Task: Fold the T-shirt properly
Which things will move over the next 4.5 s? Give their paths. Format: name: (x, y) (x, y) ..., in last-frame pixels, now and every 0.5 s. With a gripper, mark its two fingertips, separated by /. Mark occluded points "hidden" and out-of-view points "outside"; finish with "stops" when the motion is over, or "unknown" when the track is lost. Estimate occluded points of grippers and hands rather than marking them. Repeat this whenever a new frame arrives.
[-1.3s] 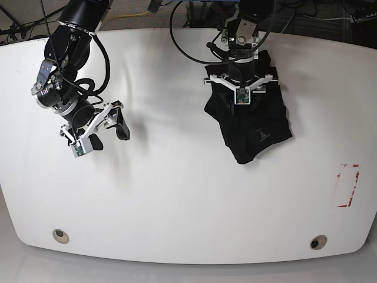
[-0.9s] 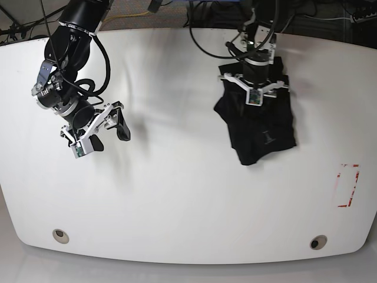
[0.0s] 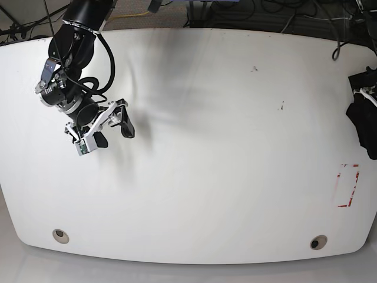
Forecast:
robot's left gripper: outside/(368, 115) outside/(370, 124) (350, 149)/(336, 147) (303, 111)/(287, 108) (291, 51)/(276, 47) (294, 14)/(279, 9) outside outside (277, 0)/outside (266, 8)/(256, 6)
robot's right gripper: (130, 139)/(107, 147) (134, 137)/(111, 145) (125, 160)/(100, 172) (127, 129)/(102, 140) (119, 69)/(95, 76) (128, 26)/(104, 31) outside outside (147, 5)/(129, 4) (140, 10)/(122, 8)

